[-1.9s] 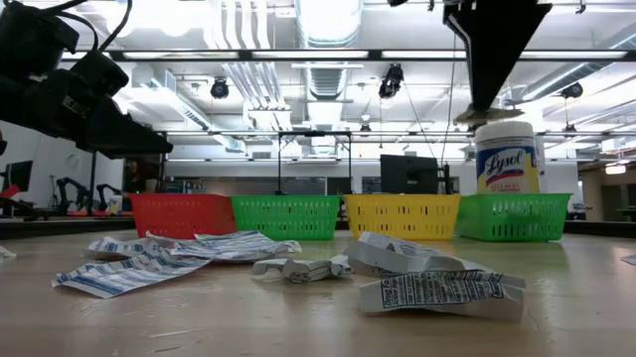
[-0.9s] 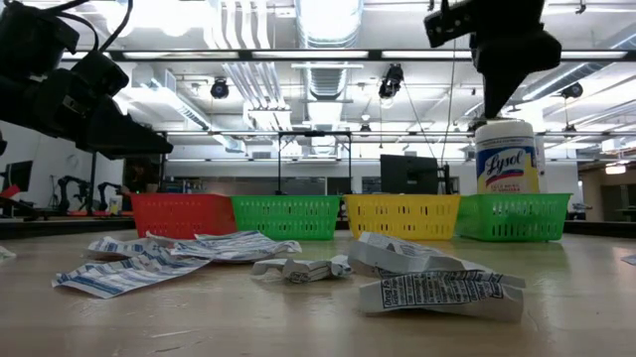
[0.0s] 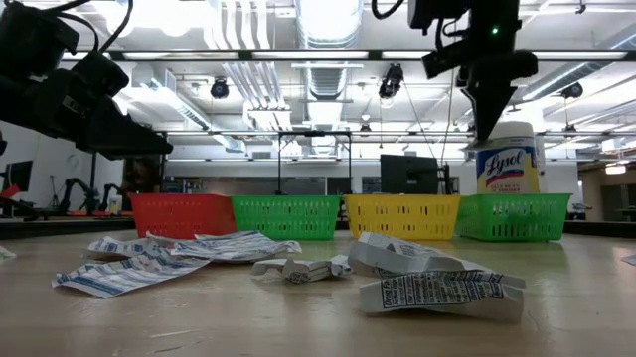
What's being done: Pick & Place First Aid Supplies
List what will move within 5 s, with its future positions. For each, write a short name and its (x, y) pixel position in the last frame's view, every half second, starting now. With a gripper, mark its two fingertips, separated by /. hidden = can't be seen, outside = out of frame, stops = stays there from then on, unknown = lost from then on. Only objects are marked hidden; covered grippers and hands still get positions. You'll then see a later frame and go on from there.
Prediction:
small white first aid packet: (484, 145) (491, 159) (490, 187) (484, 197) hidden hidden hidden hidden hidden hidden hidden
robot's right gripper: (482, 139)/(482, 139) (488, 152)/(488, 152) (487, 184)/(487, 184) (480, 188)/(480, 188) (480, 185)/(479, 185) (458, 132)/(456, 138) (471, 82)/(464, 92) outside/(474, 9) outside (451, 103)/(440, 117) (443, 146)/(431, 155)

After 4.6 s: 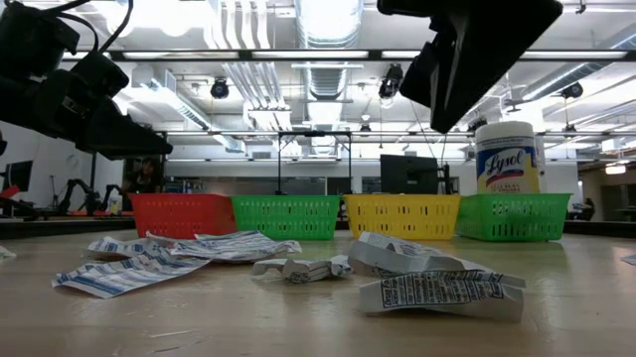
small white first aid packet: (405, 250) (405, 250) (405, 250) (405, 250) (405, 250) (407, 251) (417, 256) (427, 248) (437, 241) (473, 236) (546, 236)
robot's right gripper: (452, 114)/(441, 127) (448, 167)/(434, 176) (444, 209)/(426, 214) (431, 234)/(413, 236) (424, 230)/(408, 230) (439, 252)/(420, 250) (436, 257)/(425, 256) (431, 262)/(428, 261) (432, 248)/(432, 248) (468, 207)/(468, 207) (541, 211)/(541, 210)

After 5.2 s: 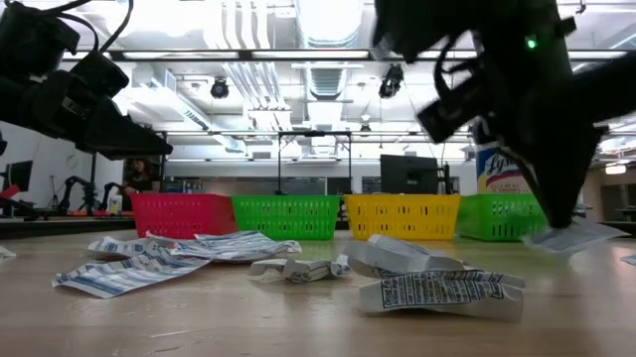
small white first aid packet: (575, 236) (549, 186) (538, 160) (526, 157) (505, 161) (499, 181) (501, 199) (502, 204) hidden hidden hidden
robot's right gripper: (562, 222)/(562, 222) (554, 173)/(554, 173) (555, 155)/(555, 155) (544, 154)/(544, 154) (512, 157)/(512, 157) (514, 175)/(514, 175) (514, 194)/(514, 194) (514, 197)/(514, 197) (511, 197)/(512, 197) (506, 198)/(519, 196) (479, 159)/(493, 158)

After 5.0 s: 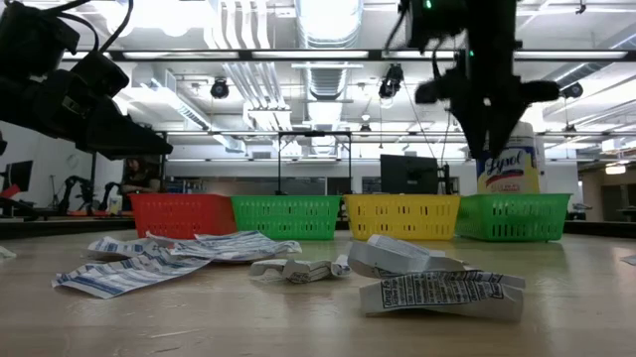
white packet with blue print: (415, 253) (415, 253) (415, 253) (415, 253) (415, 253) (415, 253) (415, 253) (415, 253) (415, 253) (415, 253) (430, 253)
robot's right gripper: (479, 159)/(493, 158) (438, 109)/(447, 113) (421, 71)/(424, 79) (418, 14)/(413, 28) (406, 82)/(394, 89) (419, 131)/(397, 136) (403, 181)/(378, 183) (383, 178)/(362, 183) (378, 204)/(356, 207) (387, 235)/(365, 236) (405, 231)/(382, 233)

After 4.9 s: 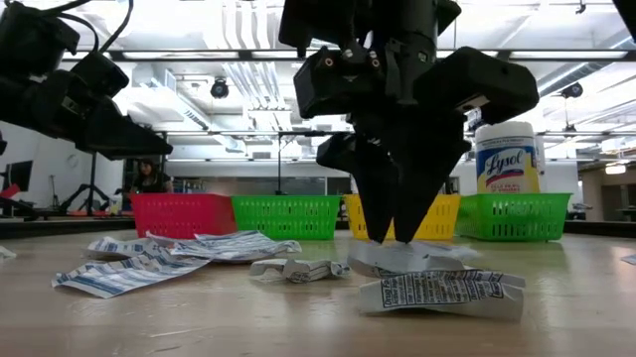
small white first aid packet: (396, 253) (396, 252) (396, 252) (392, 252) (381, 242) (353, 188) (369, 149) (421, 134) (471, 118) (481, 146) (492, 173)
robot's right gripper: (403, 236)/(380, 237) (384, 214)/(364, 217) (382, 241)/(363, 242) (384, 247)/(372, 247) (375, 246)/(374, 246) (339, 169)/(339, 169) (388, 121)/(388, 121) (421, 121)/(421, 121) (493, 105)/(493, 104) (506, 133)/(506, 133) (508, 172)/(508, 172)

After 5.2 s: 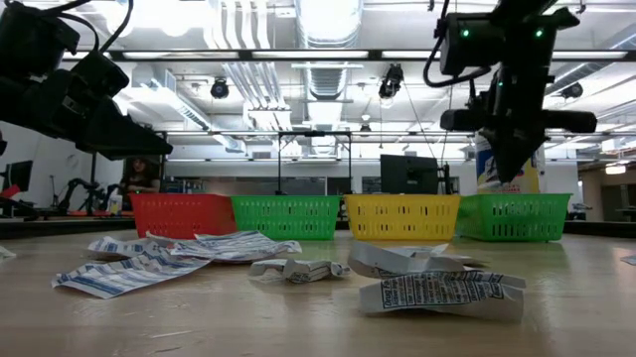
small white first aid packet: (496, 183) (497, 200) hidden hidden hidden hidden hidden hidden hidden hidden hidden
robot's right gripper: (505, 182)/(505, 182) (506, 196)/(506, 196) (500, 197)/(506, 196) (493, 187)/(509, 187) (477, 143)/(490, 148) (459, 95)/(468, 108) (450, 31)/(442, 52) (437, 56)/(414, 74) (435, 136)/(407, 144) (447, 205)/(417, 207) (436, 248)/(409, 246)

